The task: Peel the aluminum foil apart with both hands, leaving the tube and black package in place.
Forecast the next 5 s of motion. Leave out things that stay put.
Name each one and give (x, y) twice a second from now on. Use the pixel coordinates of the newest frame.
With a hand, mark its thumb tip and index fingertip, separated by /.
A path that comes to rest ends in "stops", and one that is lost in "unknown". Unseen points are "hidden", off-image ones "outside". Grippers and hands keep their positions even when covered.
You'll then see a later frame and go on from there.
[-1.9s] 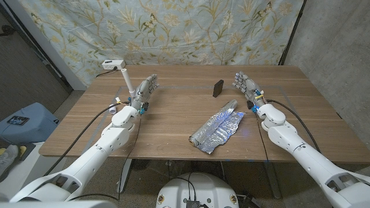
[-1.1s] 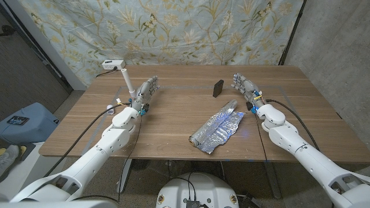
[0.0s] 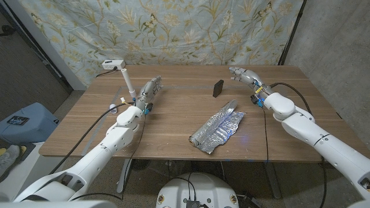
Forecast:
right hand: (234, 72)/(230, 68) (229, 73)/(226, 68) (223, 74)/(223, 68) (219, 81)/(219, 72) (216, 86)/(215, 75) (215, 93)/(212, 80) (217, 101)/(211, 85) (219, 106)/(210, 90) (221, 109)/(210, 93) (222, 111)/(210, 96) (223, 112)/(209, 99)

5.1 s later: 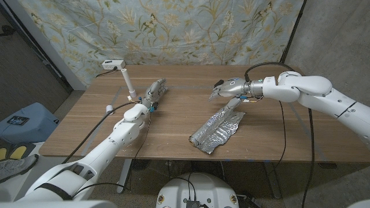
right hand: (223, 113)/(209, 99) (223, 115)/(209, 102) (222, 117)/(209, 106) (222, 120)/(209, 109) (220, 123)/(207, 112) (220, 125)/(206, 114) (220, 126)/(206, 116) (220, 128)/(206, 119) (220, 129)/(206, 120) (219, 131)/(205, 122) (218, 132)/(205, 125)

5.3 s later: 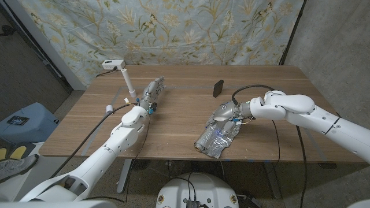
aluminum foil roll: (217, 130) (217, 130) (217, 130) (216, 130) (215, 130) (215, 130) (215, 131) (215, 131) (214, 130) (213, 127) (211, 123)
right hand: (218, 133)/(205, 126) (217, 134)/(205, 127) (216, 135)/(204, 127) (214, 135)/(203, 126) (213, 135)/(203, 125) (213, 136)/(204, 126) (212, 137)/(204, 126) (212, 136)/(204, 126) (211, 135)/(203, 125) (211, 132)/(202, 122) (210, 127)/(200, 117)

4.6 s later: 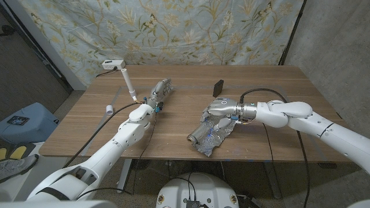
aluminum foil roll: (212, 126) (211, 122) (210, 118) (210, 116) (207, 112) (207, 107) (206, 101) (209, 94) (212, 89) (216, 90) (219, 91)
right hand: (210, 131)/(201, 121) (210, 126)/(200, 116) (209, 122)/(199, 112) (208, 120)/(199, 109) (206, 115)/(197, 103) (206, 109)/(199, 96) (206, 103)/(201, 88) (207, 95)/(204, 80) (209, 89)/(208, 75) (210, 84)/(210, 73) (213, 83)/(213, 75)

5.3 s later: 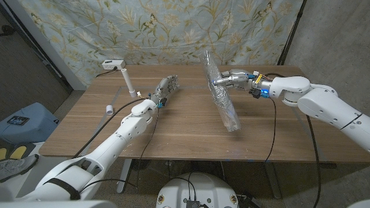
aluminum foil roll: (221, 92) (224, 92) (227, 95) (229, 99) (229, 100) (229, 100) (229, 99) (229, 98) (230, 96) stops
left hand: (173, 76)/(177, 76) (175, 75)/(179, 75) (178, 77)/(183, 77) (183, 78)/(187, 79) (188, 78)/(193, 79) (193, 77)/(198, 78) (195, 77)/(200, 78) (197, 78)/(202, 79) (201, 80)/(207, 81) (208, 80)/(214, 82) (214, 82)/(219, 83)
right hand: (214, 83)/(214, 76) (217, 82)/(217, 77) (219, 84)/(219, 79) (220, 87)/(221, 83) (220, 88)/(222, 84) (220, 89)/(222, 86) (220, 89)/(222, 86) (221, 87)/(223, 85) (222, 85)/(224, 84) stops

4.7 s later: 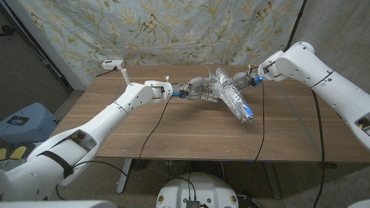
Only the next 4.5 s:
aluminum foil roll: (230, 95) (230, 94) (229, 93) (228, 93) (227, 92) (226, 91) (224, 92) stops
left hand: (211, 80)/(217, 82) (216, 83)/(221, 84) (218, 86)/(222, 85) (220, 89)/(222, 87) (220, 91)/(221, 88) (220, 93)/(221, 89) (219, 93)/(221, 90) (218, 93)/(219, 89) (216, 92)/(217, 89) (214, 92)/(215, 89)

